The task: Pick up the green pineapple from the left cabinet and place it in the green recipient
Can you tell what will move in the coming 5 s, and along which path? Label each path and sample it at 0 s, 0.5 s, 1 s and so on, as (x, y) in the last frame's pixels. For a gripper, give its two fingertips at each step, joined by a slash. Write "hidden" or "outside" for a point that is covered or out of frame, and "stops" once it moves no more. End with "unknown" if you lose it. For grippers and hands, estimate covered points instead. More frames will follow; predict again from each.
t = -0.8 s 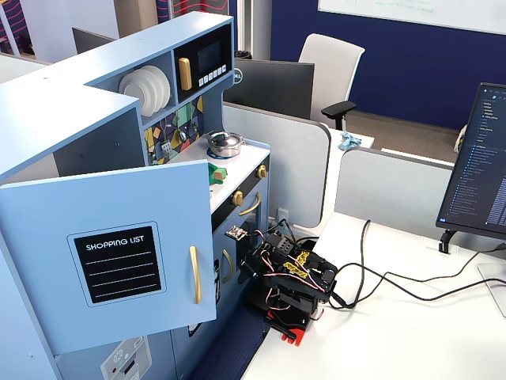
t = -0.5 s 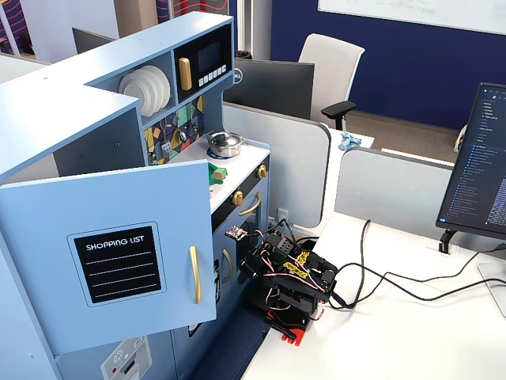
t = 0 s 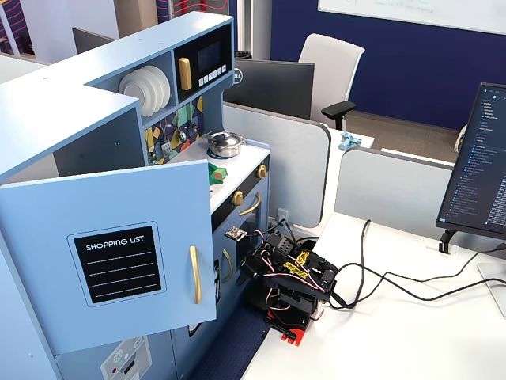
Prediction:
green toy pineapple: hidden hidden hidden hidden hidden hidden hidden hidden (175, 155) (163, 156) hidden
black robot gripper: (238, 283)/(241, 280) (221, 291)/(223, 287) (182, 264)/(183, 255) (153, 275)/(153, 256) (139, 272)/(140, 251) (130, 268)/(130, 255) (136, 264)/(137, 253) (173, 234)/(175, 225) (175, 183)/(181, 175) (161, 162)/(168, 155) (154, 167)/(160, 156)

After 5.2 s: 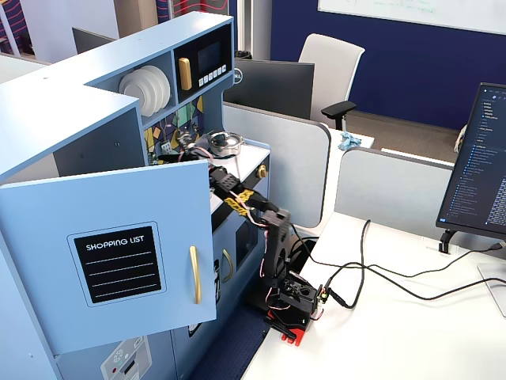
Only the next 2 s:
black robot gripper: (155, 170)/(159, 157) (191, 192)/(198, 180) (223, 251)/(226, 248) (238, 282)/(241, 280) (239, 283)/(242, 281)

